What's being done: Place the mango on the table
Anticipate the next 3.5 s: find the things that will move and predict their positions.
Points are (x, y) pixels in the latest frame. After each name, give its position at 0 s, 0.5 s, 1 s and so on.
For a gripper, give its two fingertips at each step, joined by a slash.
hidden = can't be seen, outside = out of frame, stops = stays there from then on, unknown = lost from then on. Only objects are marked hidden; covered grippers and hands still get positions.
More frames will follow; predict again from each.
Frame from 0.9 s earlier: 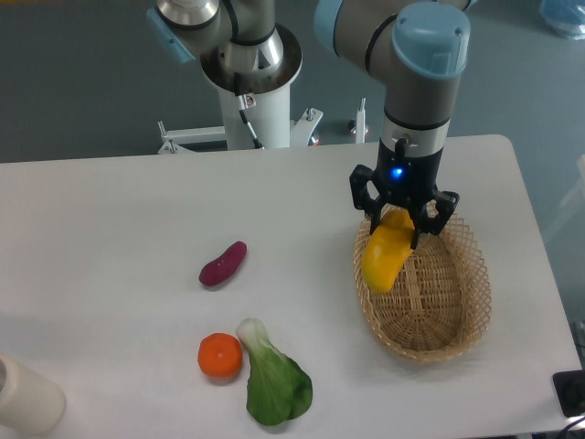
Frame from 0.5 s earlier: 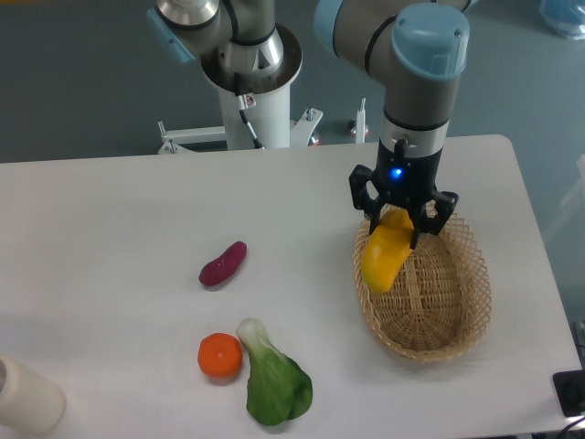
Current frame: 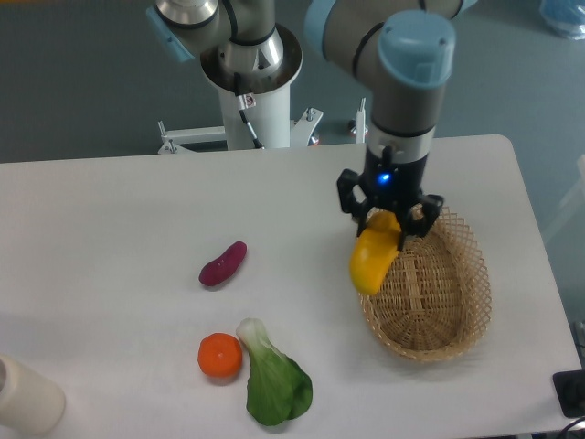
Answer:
yellow mango: (376, 252) (298, 261) (267, 232) (270, 216) (272, 215) (272, 220) stops
gripper: (401, 244)/(376, 235) (317, 256)/(294, 248) (274, 223)/(259, 211) (285, 214)/(274, 200) (286, 214)/(275, 199) (291, 222)/(271, 196) (298, 229)/(270, 195) (299, 229)/(271, 195)

